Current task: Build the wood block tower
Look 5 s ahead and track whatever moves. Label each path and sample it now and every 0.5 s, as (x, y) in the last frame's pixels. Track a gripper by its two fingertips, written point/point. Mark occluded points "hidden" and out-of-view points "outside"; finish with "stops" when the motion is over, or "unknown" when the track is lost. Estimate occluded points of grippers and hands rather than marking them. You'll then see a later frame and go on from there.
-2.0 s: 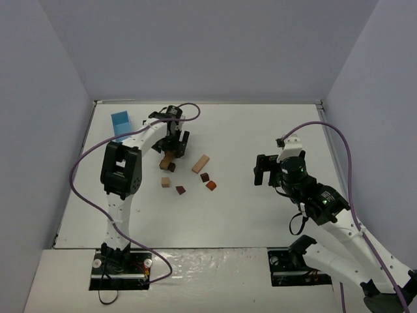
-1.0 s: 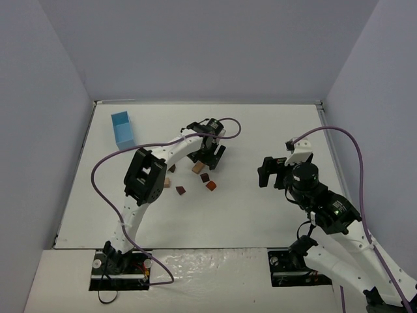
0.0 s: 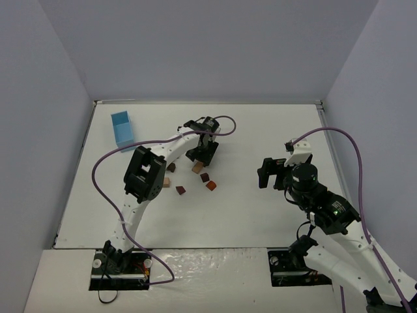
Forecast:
long light wood block: (201, 164) (200, 164) (196, 160) (177, 147) (170, 151) stops
left gripper: (192, 160)/(207, 165) (193, 161)/(205, 165) (188, 156)/(200, 161) (169, 144)/(182, 147) (162, 147)/(175, 150) stops

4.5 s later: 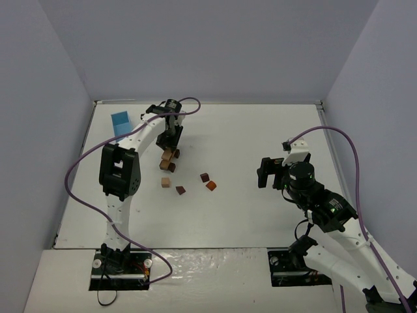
left gripper: (162, 147)/(175, 151) (163, 148)/(175, 151) (163, 149)/(176, 152) (163, 149)/(176, 152) (163, 148)/(176, 151) (163, 148)/(176, 151) (162, 148)/(177, 150) (161, 147)/(179, 149) (160, 147)/(180, 149) stops

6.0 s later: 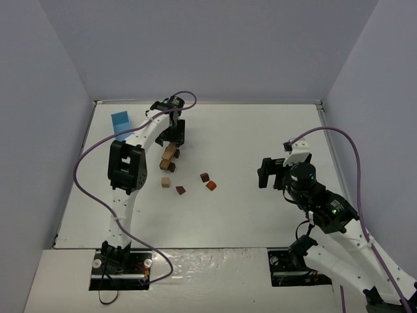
small dark reddish-brown block: (180, 190) (180, 190) (180, 190) (180, 190) (180, 190) (180, 190) (180, 190) (180, 190) (179, 190) (179, 188) (178, 182)
left gripper: (161, 145)/(180, 146) (160, 146)/(180, 146) (149, 163)/(173, 161) (161, 175)/(185, 174) (167, 180)/(189, 183) (168, 179)/(186, 187) (169, 181)/(185, 190) (172, 184)/(186, 193) (170, 186)/(184, 196) (171, 186)/(182, 194) (171, 182)/(181, 188)

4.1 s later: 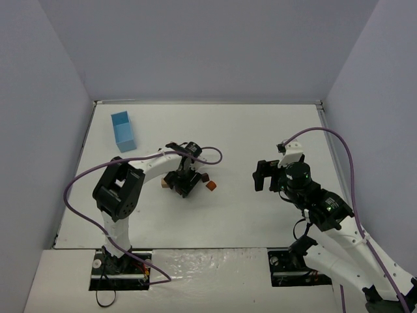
small dark reddish-brown block: (179, 190) (179, 187) (177, 175) (171, 149) (167, 142) stops
left gripper: (169, 186)/(184, 196) (171, 186)/(182, 194) (170, 176)/(181, 182) (163, 151)/(178, 154) (160, 143)/(173, 146) (161, 142)/(174, 146) stops
right gripper: (259, 190)/(273, 191) (259, 190)/(273, 191) (256, 185)/(270, 185) (251, 168)/(265, 168) (253, 158)/(267, 159) (252, 157)/(265, 158) (250, 158)/(264, 158) stops

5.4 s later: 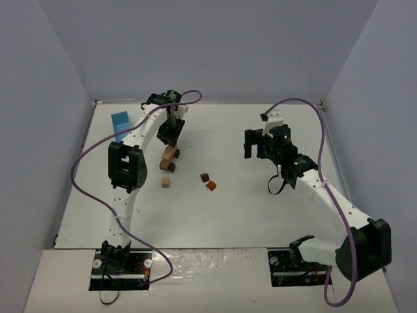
left gripper: (164, 142)/(175, 145) (164, 143)/(175, 146) (164, 143)/(175, 146) (164, 144)/(175, 146) (165, 144)/(175, 147) (163, 144)/(177, 147) (152, 144)/(173, 147) (147, 172)/(171, 172) (150, 176)/(174, 174) (151, 181)/(174, 179) (154, 183)/(172, 181)
right gripper: (248, 158)/(261, 158) (248, 157)/(261, 158) (248, 157)/(261, 157) (248, 157)/(261, 157) (248, 157)/(261, 157) (248, 157)/(261, 157) (249, 158)/(262, 158) (250, 162)/(264, 162) (251, 165)/(265, 166) stops

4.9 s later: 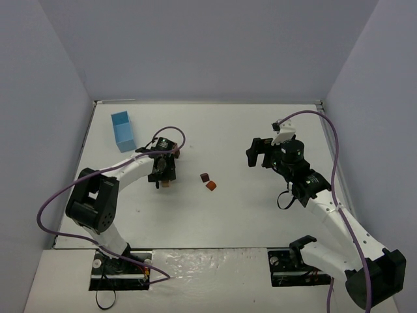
small light wood cube: (166, 183) (165, 183) (164, 171) (163, 153) (166, 149) stops
left gripper: (154, 182)/(173, 181) (156, 184)/(171, 184) (156, 174)/(171, 174) (155, 155)/(170, 157) (157, 148)/(172, 153) stops

